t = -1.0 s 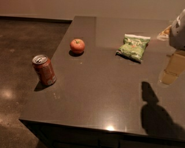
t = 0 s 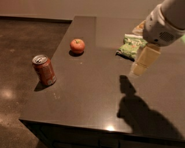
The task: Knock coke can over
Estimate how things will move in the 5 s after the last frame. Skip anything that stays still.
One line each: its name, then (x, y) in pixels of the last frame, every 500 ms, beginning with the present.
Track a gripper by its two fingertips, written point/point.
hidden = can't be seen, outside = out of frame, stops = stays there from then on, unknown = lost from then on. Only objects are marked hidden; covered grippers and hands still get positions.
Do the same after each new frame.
robot gripper: (133, 76)/(134, 33) (111, 77)/(115, 37) (93, 78)/(101, 41) (77, 80)/(88, 44) (61, 82)/(76, 48) (51, 84)/(67, 51) (41, 86)/(57, 53) (37, 86)/(54, 54) (34, 86)/(51, 55) (35, 79)/(49, 59) (40, 72)/(49, 62)

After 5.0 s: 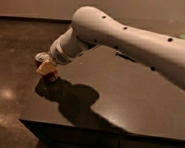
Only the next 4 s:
red coke can: (47, 68) (57, 59) (71, 53) (83, 52) (92, 55) (98, 57) (100, 61) (100, 64) (100, 70)
robot gripper: (40, 72)/(49, 62) (51, 64)/(59, 53) (66, 59)/(72, 49) (79, 58)/(83, 48) (88, 61)/(91, 50) (95, 65)/(97, 52) (97, 68)/(98, 55) (98, 74)/(98, 57) (101, 85)/(98, 55)

